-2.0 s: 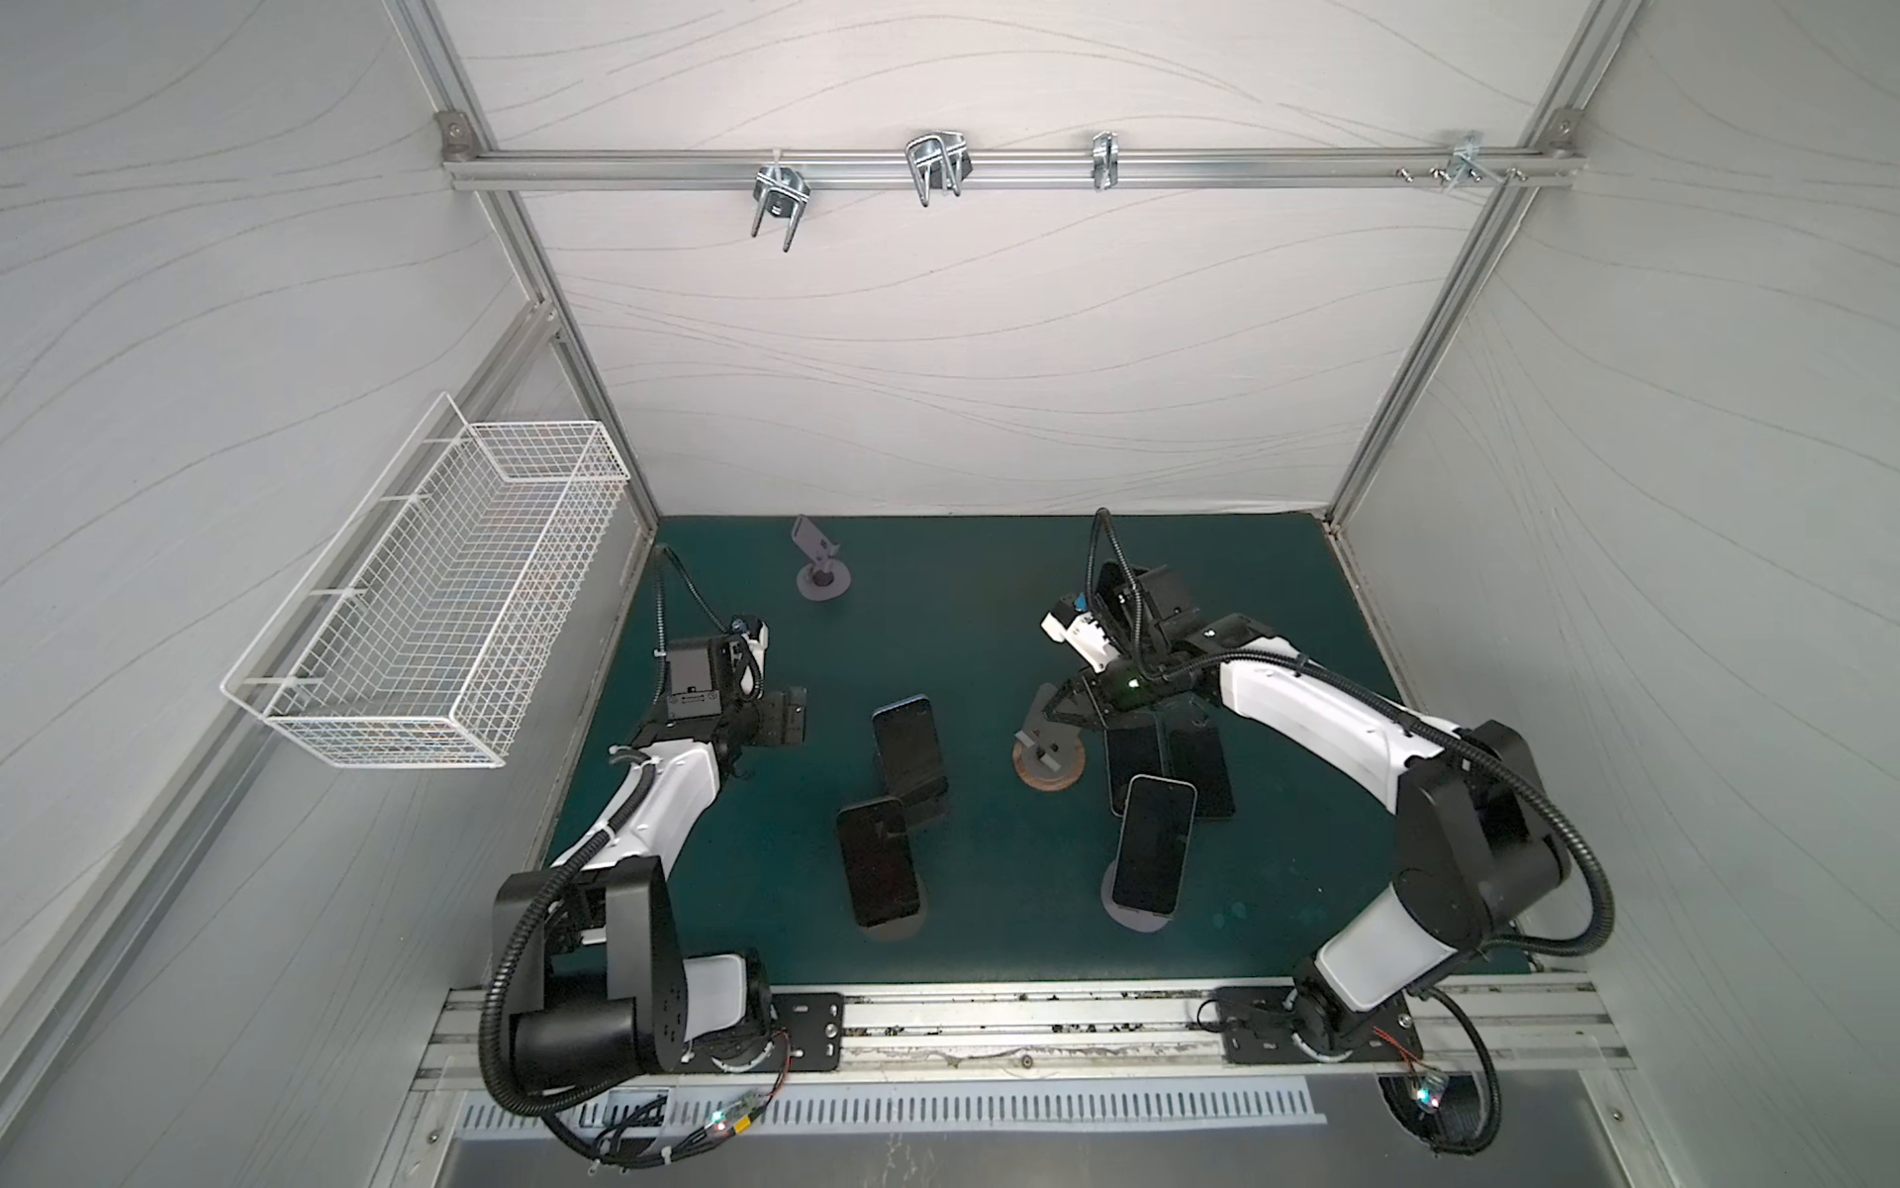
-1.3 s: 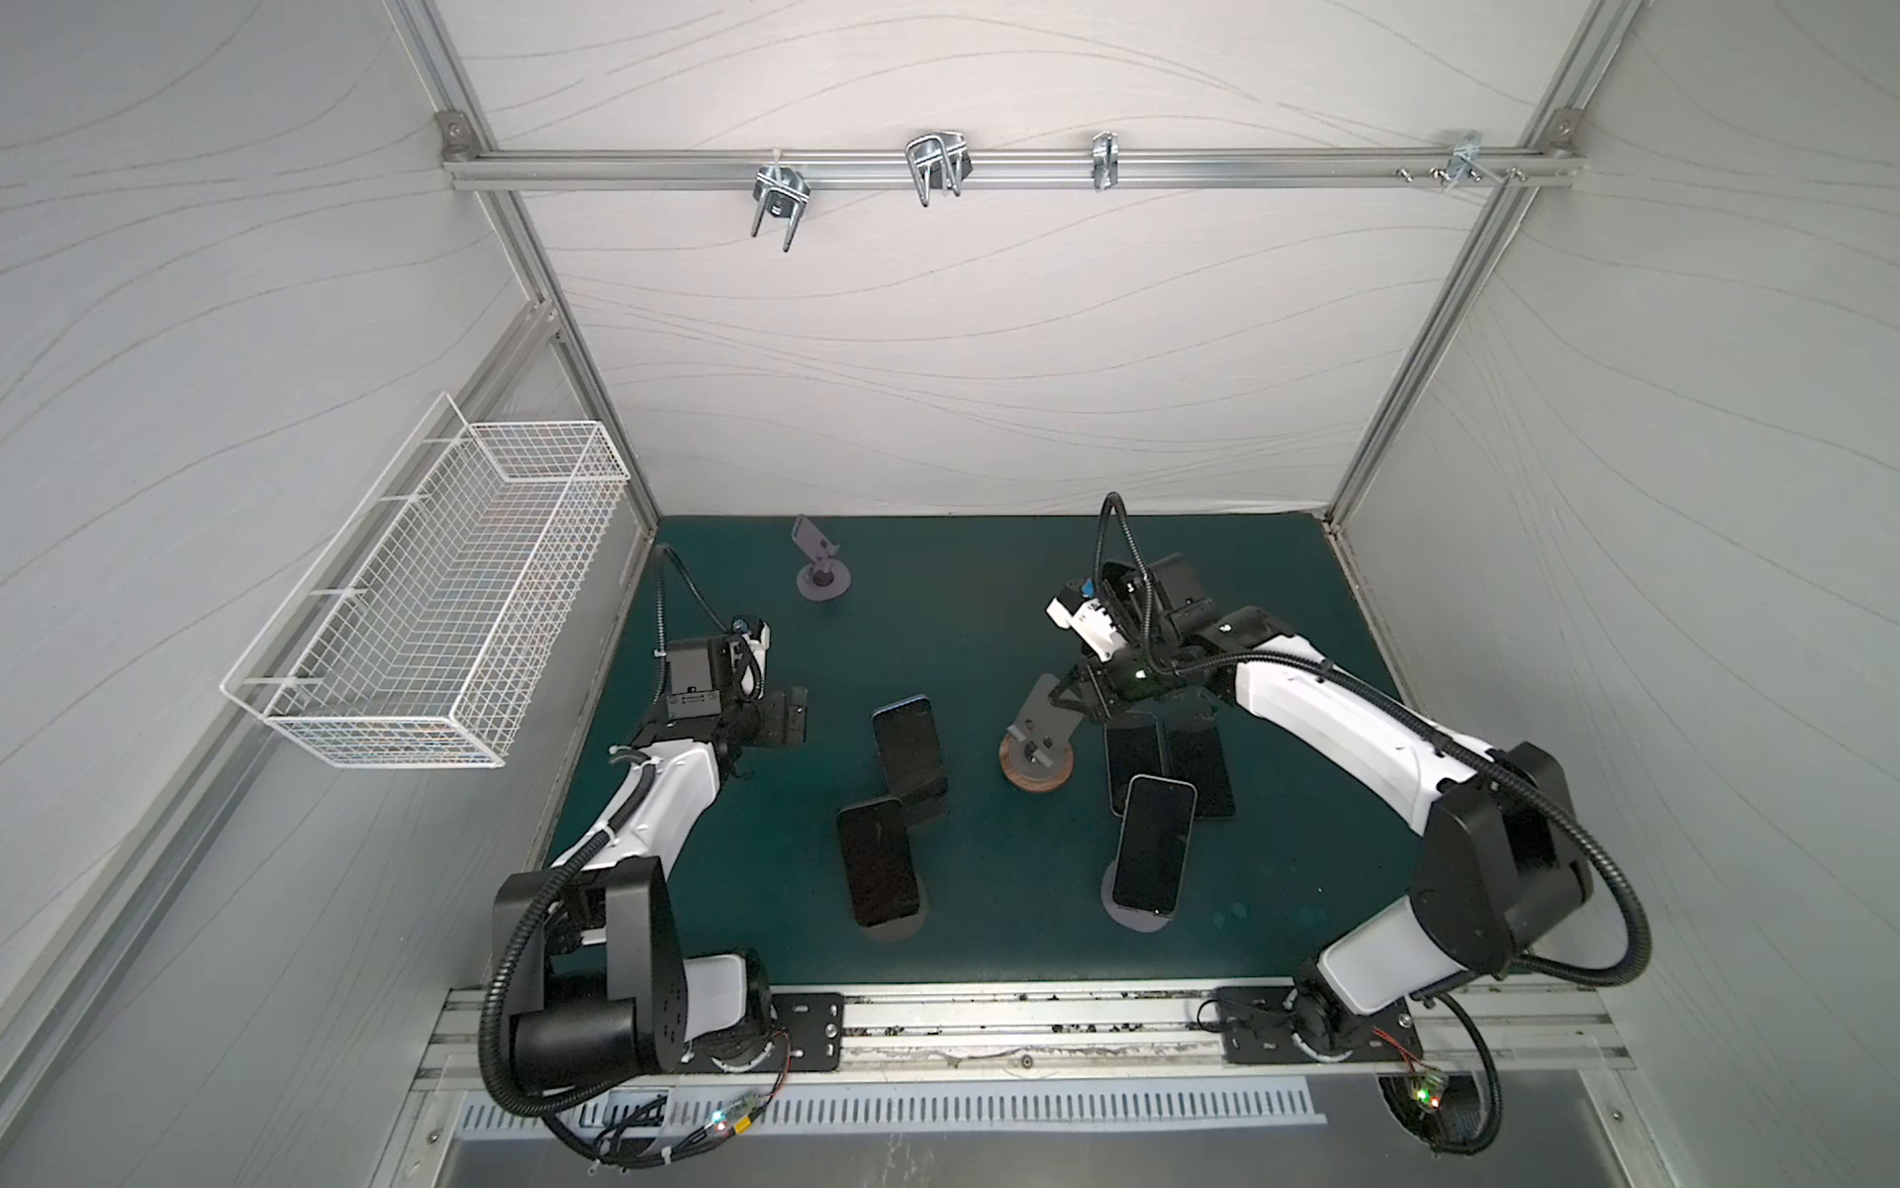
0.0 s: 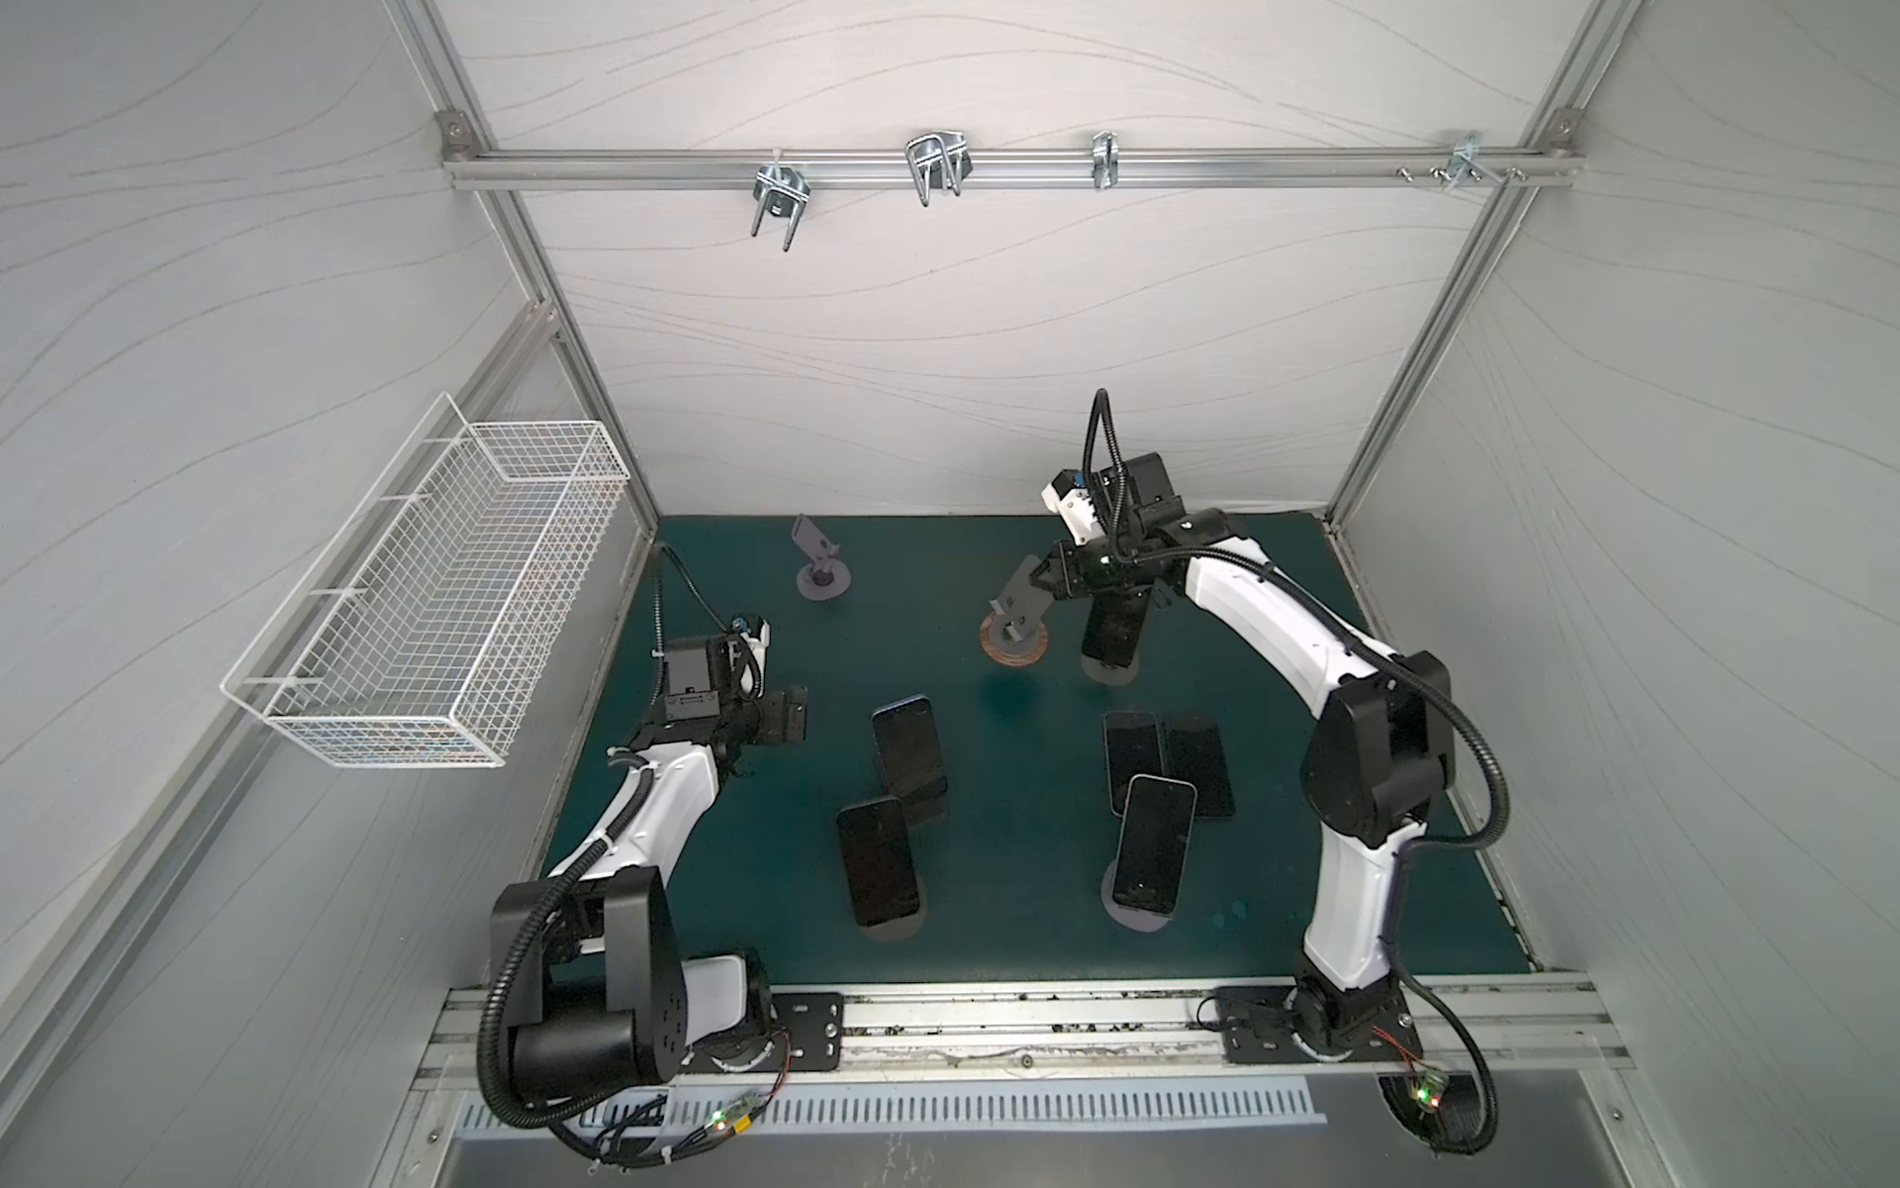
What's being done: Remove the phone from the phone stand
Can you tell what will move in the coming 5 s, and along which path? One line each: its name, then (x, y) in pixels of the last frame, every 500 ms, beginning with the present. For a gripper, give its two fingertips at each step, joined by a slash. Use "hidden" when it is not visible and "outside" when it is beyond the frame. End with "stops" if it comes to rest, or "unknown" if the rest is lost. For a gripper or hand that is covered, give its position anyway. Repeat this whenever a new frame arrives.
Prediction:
grey phone stand with round wooden base: (1015, 615) (994, 618) (983, 621) (986, 596) (1089, 567) (1181, 569) (1235, 579) stops
right gripper: (1030, 570)/(1036, 585) (1009, 573)/(1015, 588) (994, 576)/(1001, 591) (998, 551)/(1004, 566) (1104, 523)/(1110, 538) (1196, 525)/(1202, 540) (1256, 535)/(1262, 549) (1257, 536)/(1265, 555) (1258, 519)/(1268, 549) (1231, 506)/(1233, 550) (1185, 535)/(1182, 587)

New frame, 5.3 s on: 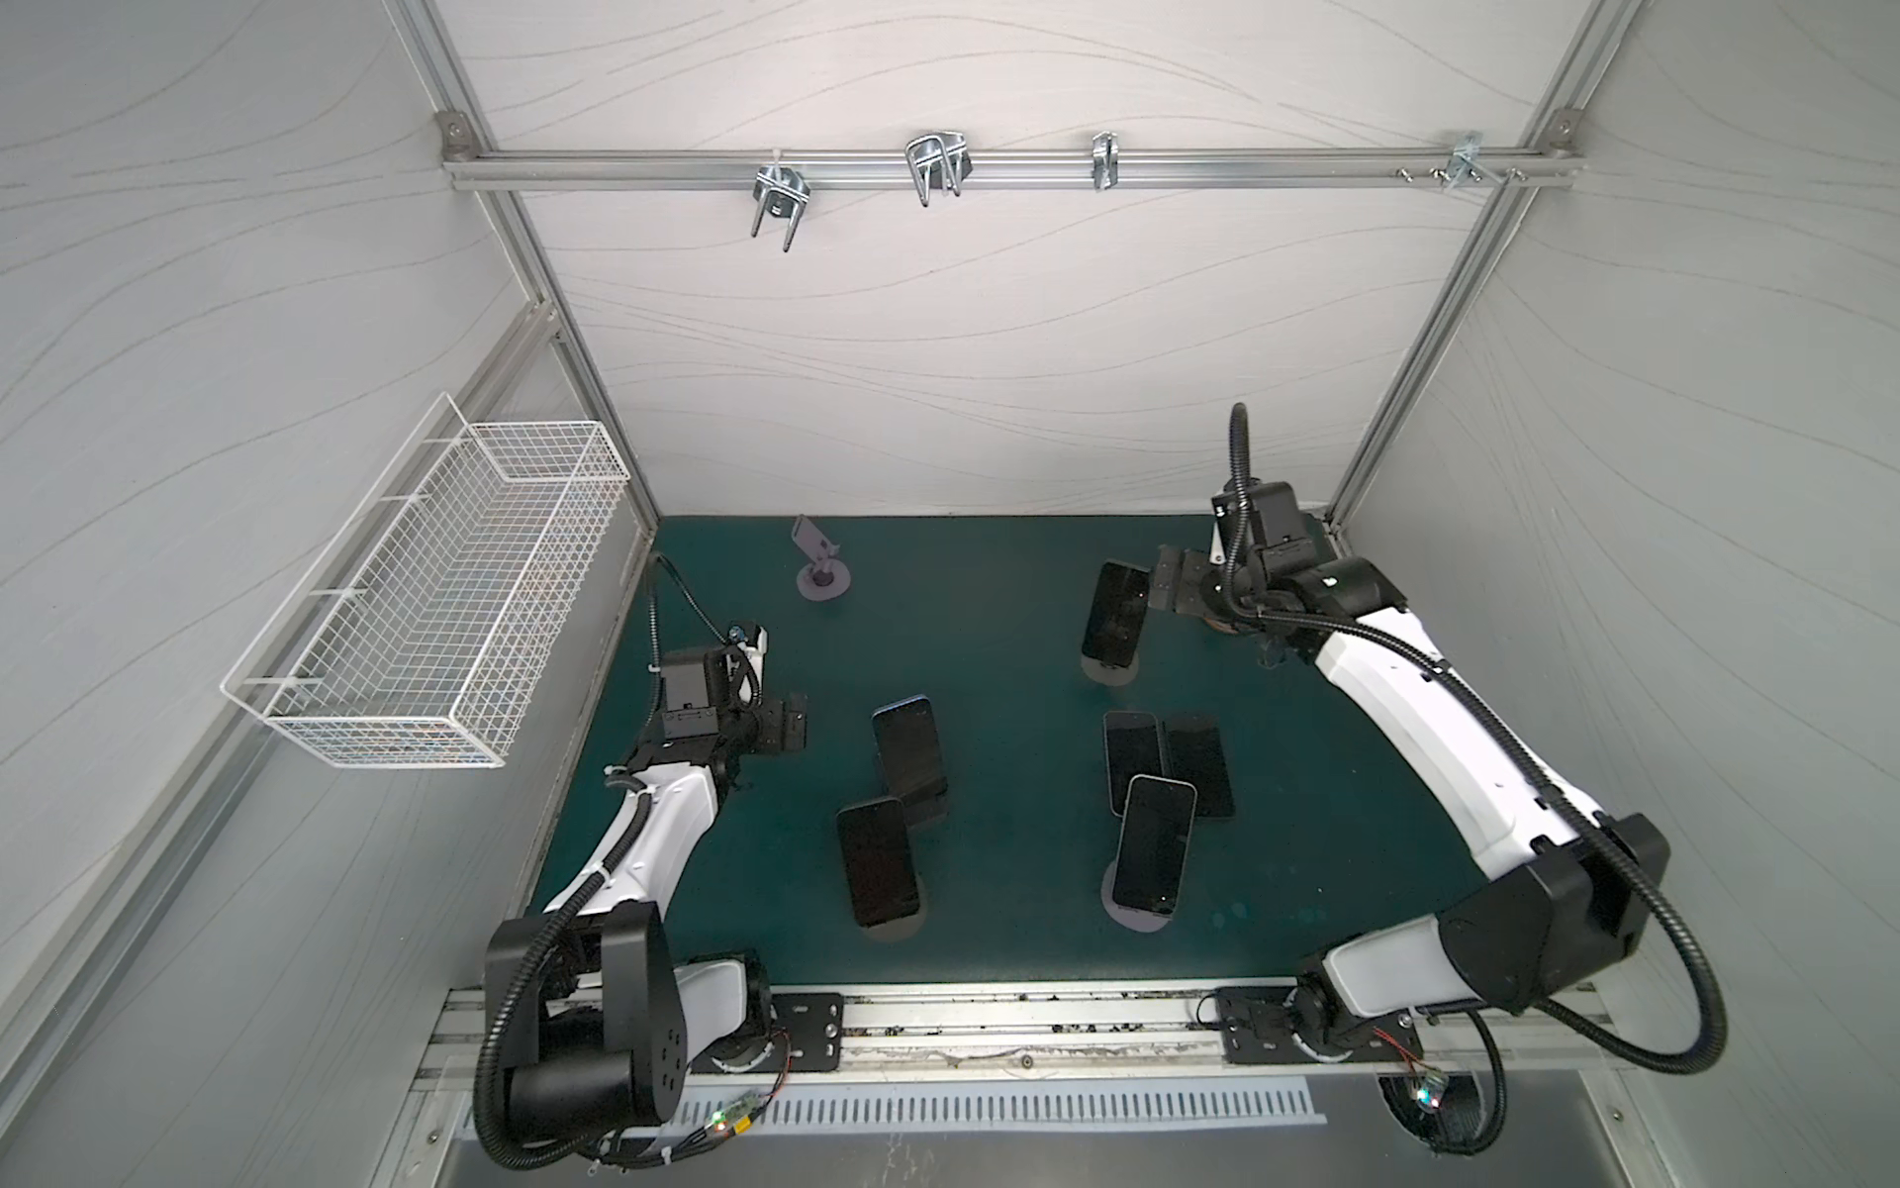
black smartphone: (1116, 615) (1116, 615) (1116, 615) (1116, 615) (1116, 615) (1115, 611) (1104, 605) (1080, 618) (1063, 665) (1051, 717) (1053, 756)
right gripper: (1158, 552)/(1152, 609) (1110, 569)/(1107, 620) (1082, 579)/(1129, 604) (1079, 585)/(1137, 603) (1080, 589)/(1140, 603) (1082, 591)/(1139, 603) (1071, 590)/(1131, 601) (1047, 601)/(1109, 608) (1030, 640)/(1093, 646) (1018, 683)/(1081, 688) (1021, 714)/(1083, 715)

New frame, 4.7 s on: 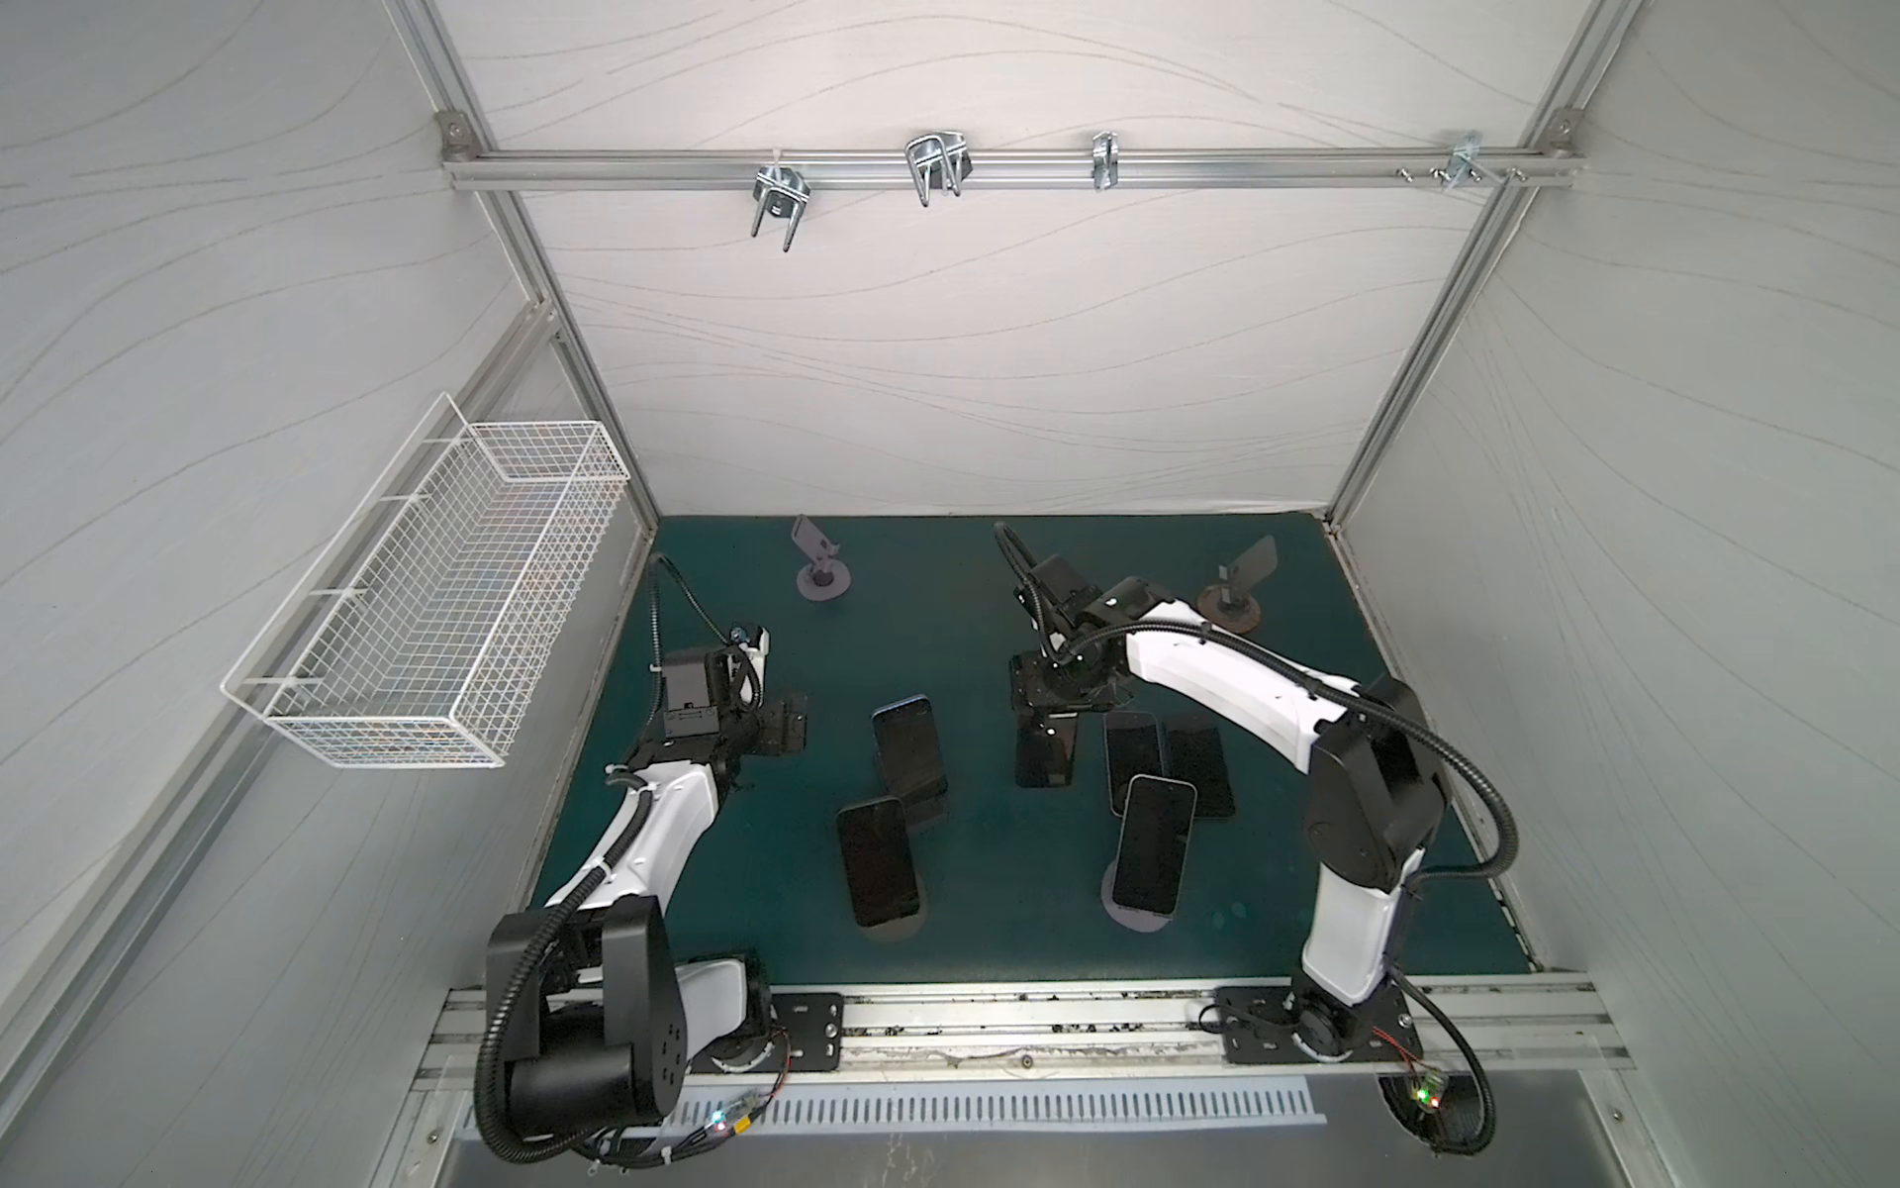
black smartphone: (1048, 737) (1057, 769) (1069, 776) stops
right gripper: (1015, 698)/(1078, 701) (1024, 725)/(1087, 725) (1036, 729)/(1099, 729) (1035, 734)/(1103, 734) (1030, 730)/(1107, 730) (1030, 714)/(1107, 714) (1034, 678)/(1107, 685) (1002, 676)/(1058, 699) (936, 702)/(975, 743) (876, 743)/(932, 774) (866, 759)/(942, 767)

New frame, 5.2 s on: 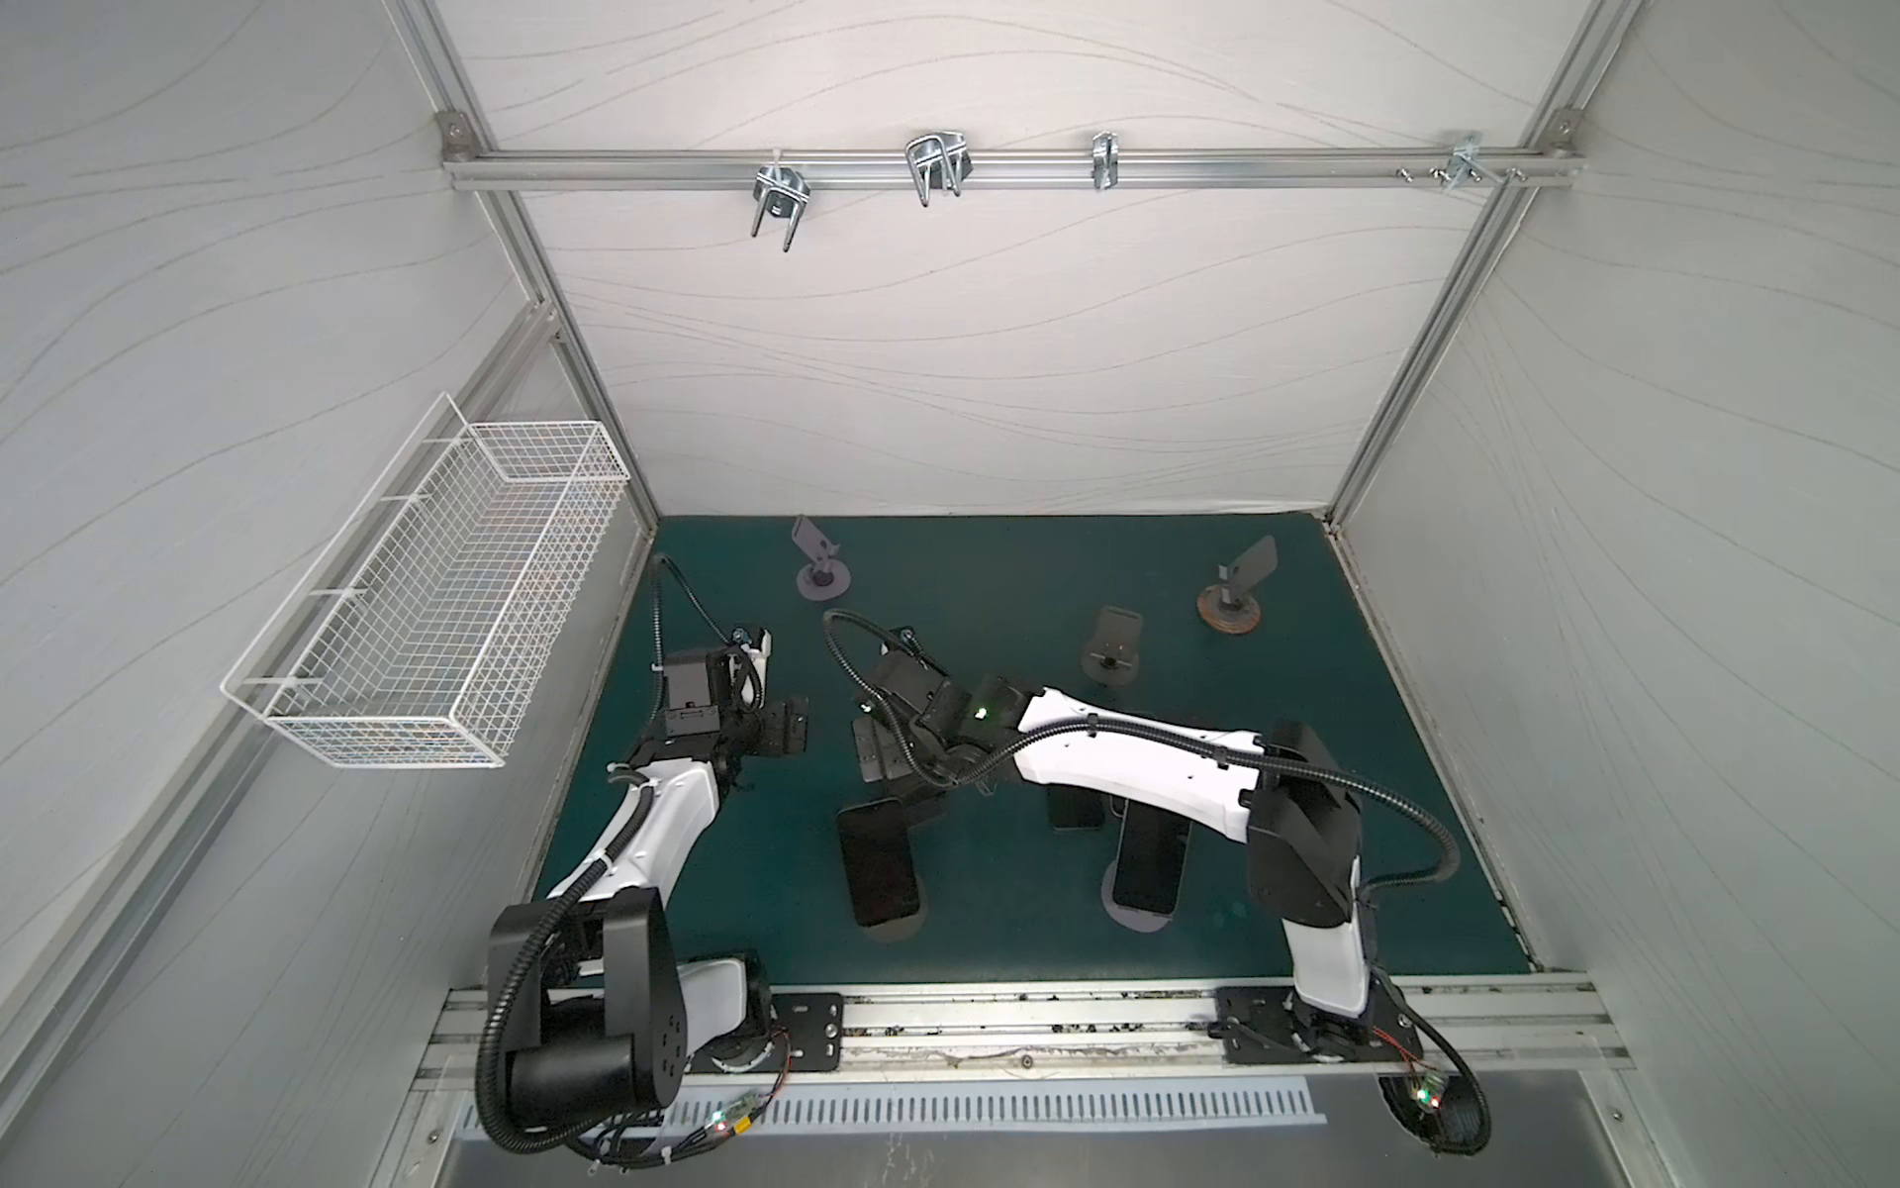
black smartphone with light edge: (908, 748) (908, 748) (908, 747) (907, 740) (928, 725) (983, 710) (997, 742) (1002, 772) stops
right gripper: (864, 763)/(944, 763) (870, 765)/(942, 758) (873, 764)/(941, 752) (874, 754)/(940, 744) (898, 737)/(960, 730) (954, 717)/(1016, 713) (966, 737)/(1030, 732) (969, 759)/(1035, 753) stops

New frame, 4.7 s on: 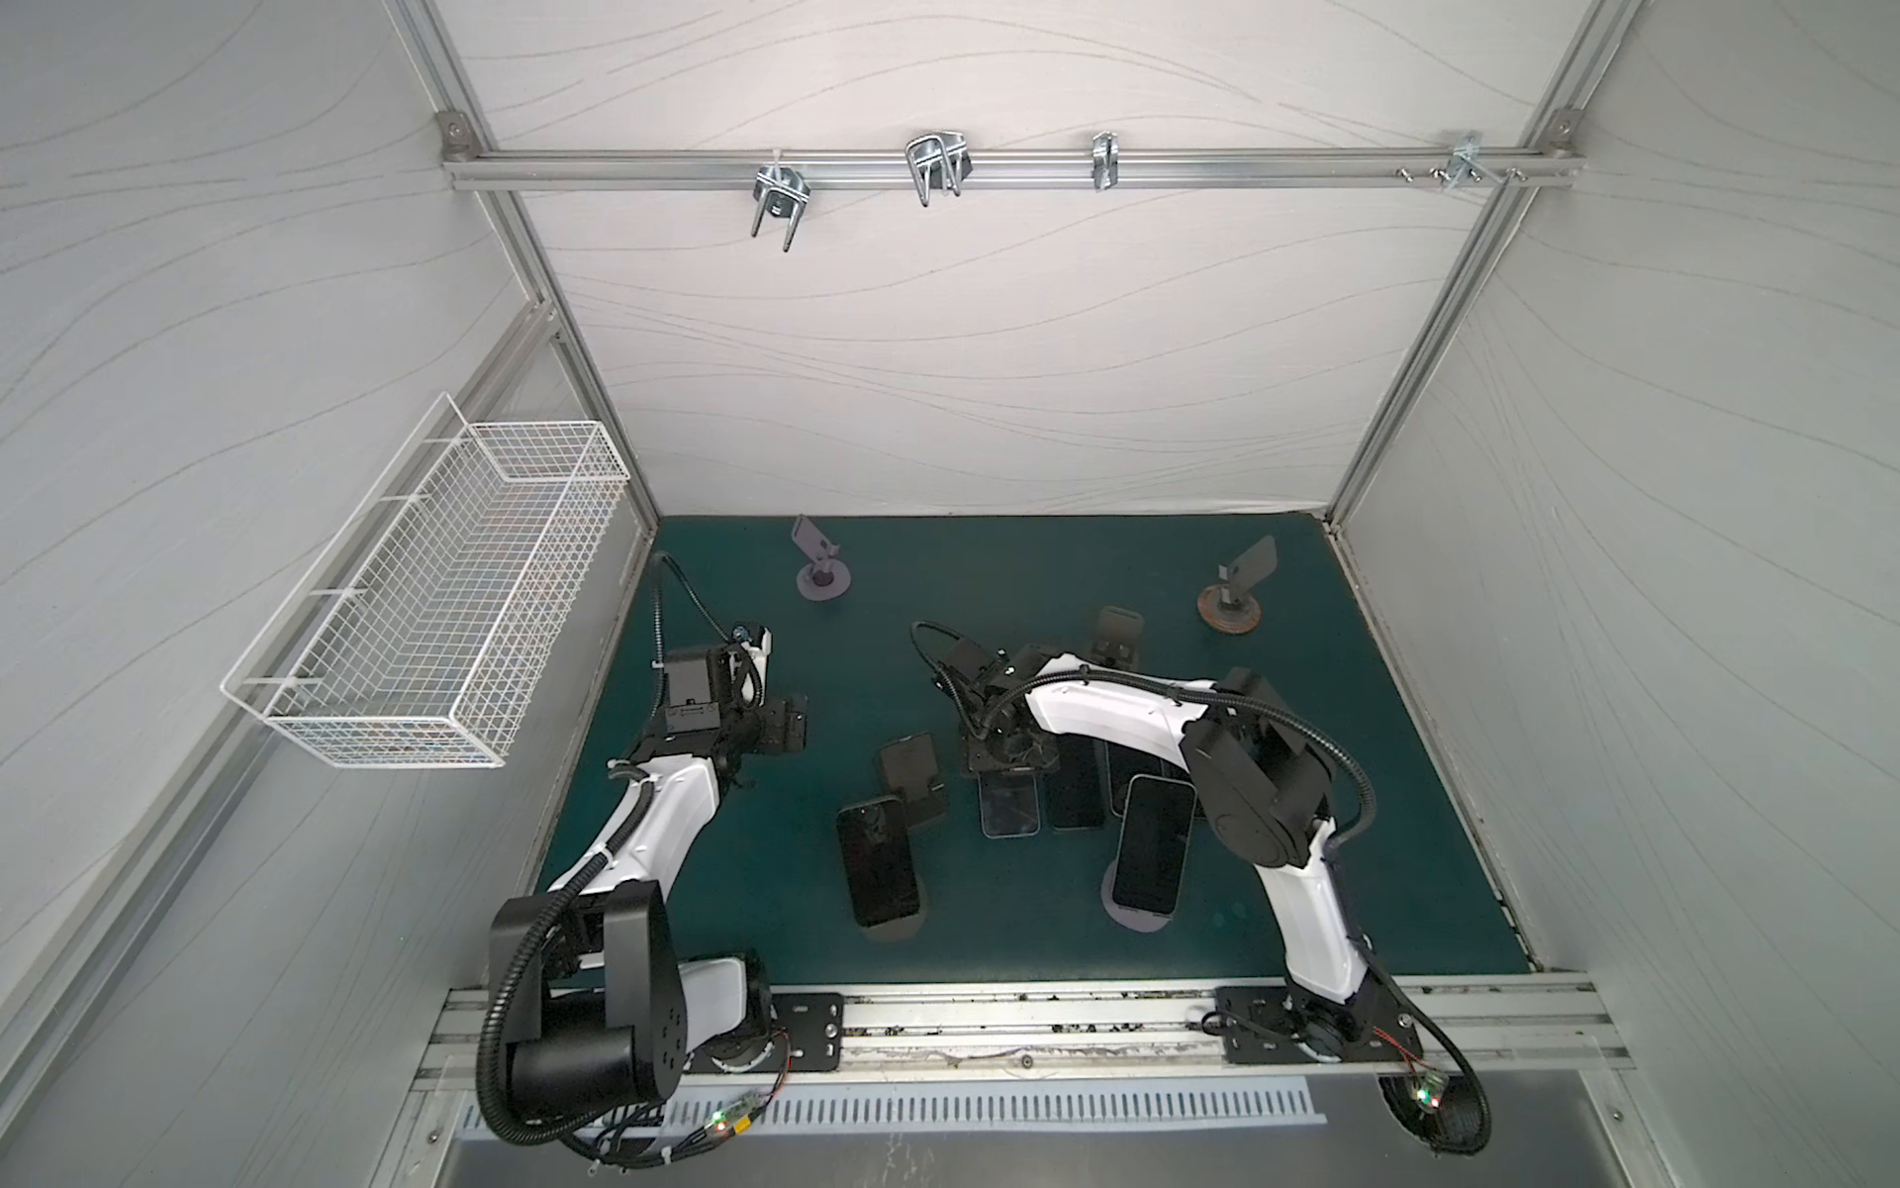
black folding phone stand: (914, 781) (914, 781) (914, 781) (914, 781) (914, 781) (914, 781) (912, 780) (915, 768) (919, 712) (937, 649) (963, 629)
left gripper: (804, 701)/(802, 745) (804, 701)/(802, 745) (816, 662)/(802, 710) (876, 696)/(844, 735) (911, 712)/(870, 745) (923, 727)/(887, 754) (917, 739)/(897, 754) (918, 726)/(897, 741) (920, 670)/(899, 685) (942, 607)/(921, 624) (969, 588)/(948, 604)
right gripper: (971, 766)/(1042, 760) (965, 763)/(1045, 757) (968, 722)/(1045, 722) (1032, 698)/(1090, 717) (1077, 685)/(1103, 727) (1100, 675)/(1115, 731) (1109, 674)/(1120, 731) (1117, 674)/(1126, 731) (1126, 677)/(1130, 733) (1142, 687)/(1143, 743) (1145, 692)/(1144, 749)

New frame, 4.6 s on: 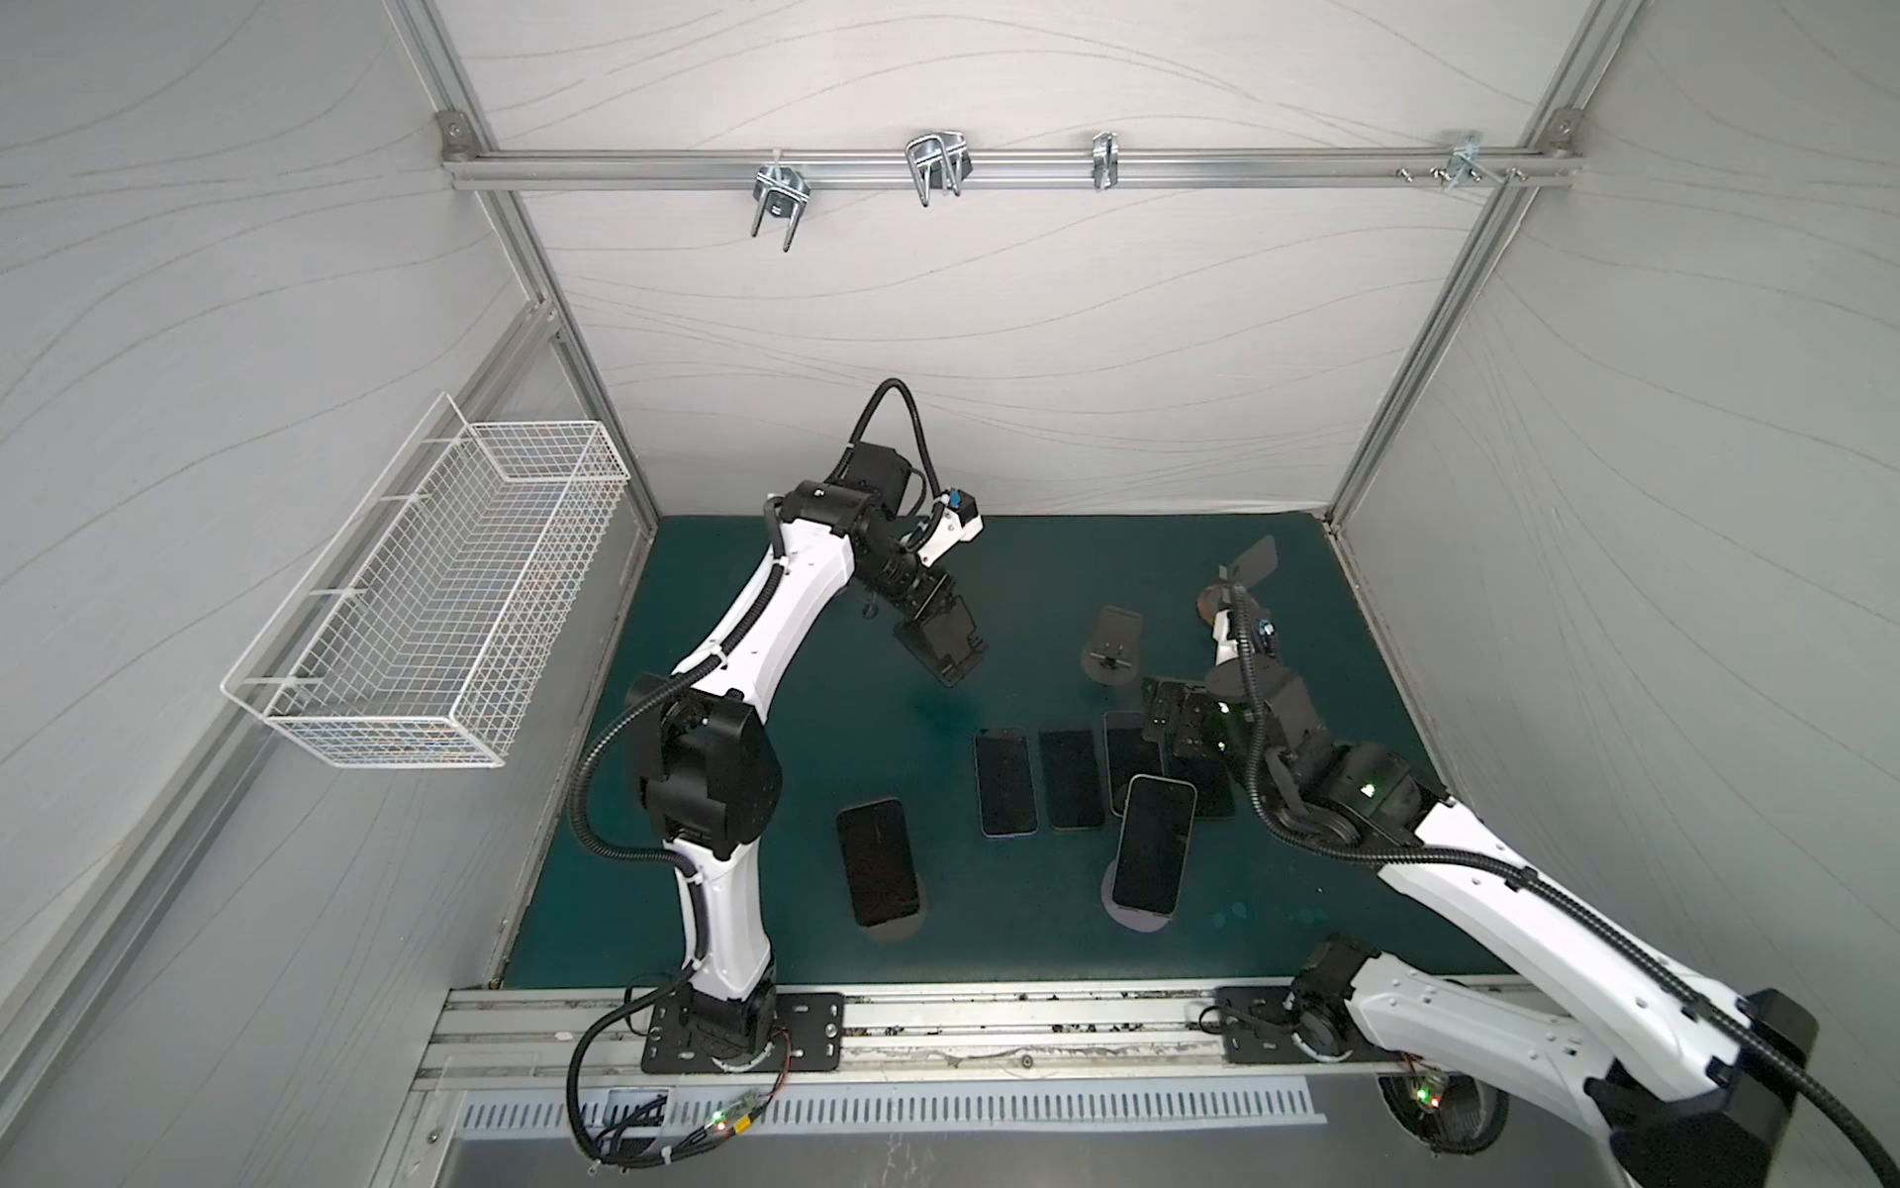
black folding phone stand: (941, 636) (968, 627) (996, 618) (1016, 630) stops
left gripper: (947, 594)/(926, 612) (974, 587)/(954, 602) (1002, 580)/(981, 592) (1025, 591)/(1003, 603) (1027, 586)/(1001, 602) (1015, 562)/(988, 593) (958, 564)/(938, 610) (874, 649)/(862, 697) (824, 697)/(814, 748) (784, 695)/(781, 745) (784, 695)/(781, 745)
right gripper: (1146, 689)/(1146, 745) (1145, 693)/(1143, 750) (1143, 698)/(1140, 754) (1152, 706)/(1149, 764) (1168, 718)/(1164, 774) (1176, 719)/(1169, 775) (1169, 724)/(1162, 780) (1145, 756)/(1155, 811) (1122, 787)/(1168, 830) (1112, 812)/(1186, 836) (1113, 825)/(1189, 842)

